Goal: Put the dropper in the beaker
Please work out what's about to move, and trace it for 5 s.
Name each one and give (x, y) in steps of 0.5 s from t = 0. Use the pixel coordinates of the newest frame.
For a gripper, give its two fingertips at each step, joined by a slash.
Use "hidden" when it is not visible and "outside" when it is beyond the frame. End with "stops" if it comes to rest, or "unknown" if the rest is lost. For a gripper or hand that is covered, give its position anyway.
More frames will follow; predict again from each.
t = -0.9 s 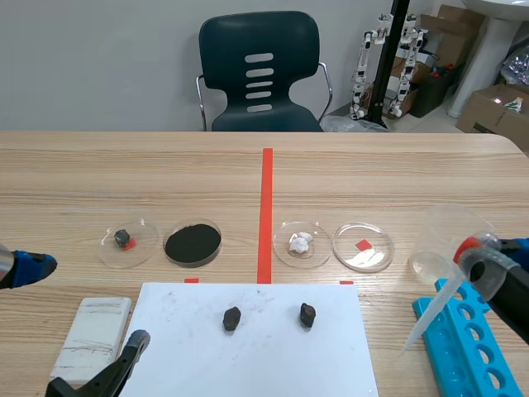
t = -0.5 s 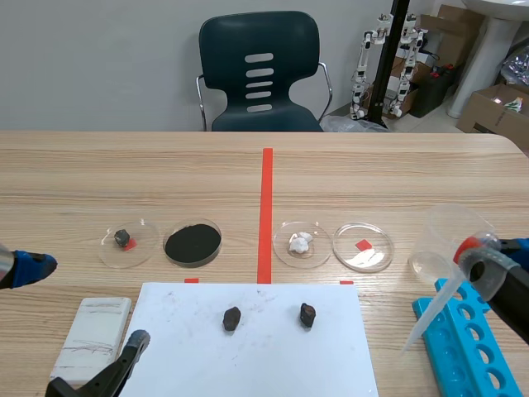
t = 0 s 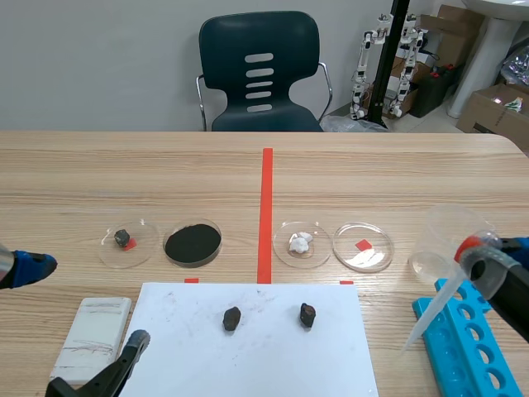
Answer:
clear plastic dropper with red band: (451, 284) (484, 207) (513, 178) (516, 157) (489, 190) (477, 203) (465, 216) (452, 221) (436, 230) (436, 222) (436, 225)
right gripper: (466, 255)/(484, 243) (493, 179)/(511, 168) (524, 161)/(527, 151) outside (502, 160)/(518, 156) (489, 173)/(502, 170) (476, 186)/(487, 185) (458, 200)/(484, 191) (438, 199)/(505, 176) (428, 196)/(496, 172) (426, 203)/(493, 176)

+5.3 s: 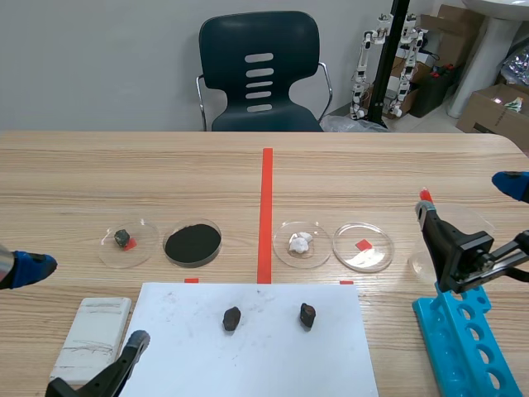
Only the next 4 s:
right gripper: (424, 206)/(492, 179) (424, 206)/(492, 179) (424, 206)/(492, 179) (422, 210)/(490, 180) (419, 218)/(487, 183) (422, 218)/(490, 184) (422, 221)/(490, 187) (422, 228)/(489, 195) (422, 228)/(488, 195)

